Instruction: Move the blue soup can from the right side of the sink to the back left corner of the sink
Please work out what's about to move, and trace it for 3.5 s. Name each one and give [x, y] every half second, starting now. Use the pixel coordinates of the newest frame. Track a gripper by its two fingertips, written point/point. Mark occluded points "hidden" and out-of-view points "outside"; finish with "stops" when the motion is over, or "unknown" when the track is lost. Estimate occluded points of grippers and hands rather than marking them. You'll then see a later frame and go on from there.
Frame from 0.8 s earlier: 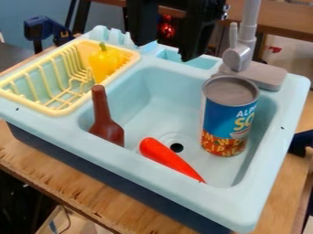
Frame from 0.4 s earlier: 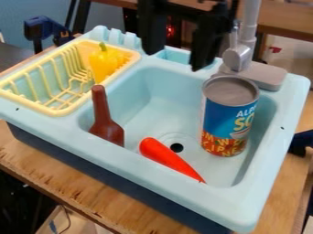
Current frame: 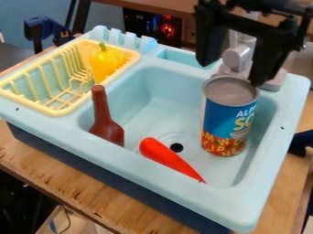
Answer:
blue soup can: [228, 116] [228, 116] [228, 116] [227, 116] [217, 113] [195, 106] [172, 99] [154, 93]
black robot gripper: [206, 65]/[255, 85] [242, 98]/[288, 120] [260, 115]/[306, 138] [262, 124]/[307, 143] [251, 125]/[296, 141] [223, 113]/[264, 127] [194, 102]/[233, 114] [171, 92]/[208, 103]

